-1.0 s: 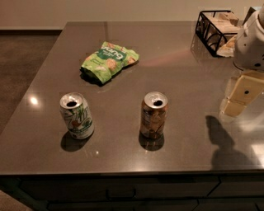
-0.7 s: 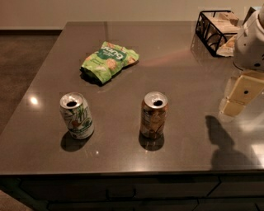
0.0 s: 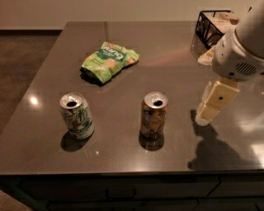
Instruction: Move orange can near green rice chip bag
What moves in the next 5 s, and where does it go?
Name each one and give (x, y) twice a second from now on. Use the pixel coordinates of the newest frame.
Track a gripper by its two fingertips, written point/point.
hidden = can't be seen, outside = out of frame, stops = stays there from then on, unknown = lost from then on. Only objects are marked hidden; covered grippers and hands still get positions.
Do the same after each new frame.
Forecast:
orange soda can: (154, 115) (154, 115) (154, 115) (153, 115) (151, 114) (150, 98) (152, 74) (150, 64) (145, 59) (137, 59) (131, 62)
robot gripper with beige fingers: (201, 121)/(199, 61) (181, 127)/(179, 69) (165, 131)/(163, 76) (155, 127)/(154, 85) (147, 120)/(147, 90) (147, 102)/(149, 74) (147, 76)/(150, 52) (144, 65)/(147, 44) (139, 59)/(142, 41) (132, 59)/(135, 42) (125, 61)/(129, 44)

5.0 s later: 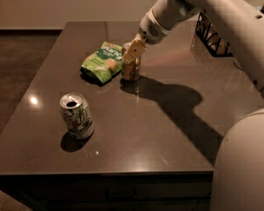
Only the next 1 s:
robot gripper with beige fingers: (125, 61)/(129, 44) (122, 63)/(126, 47) (121, 64)/(125, 48)

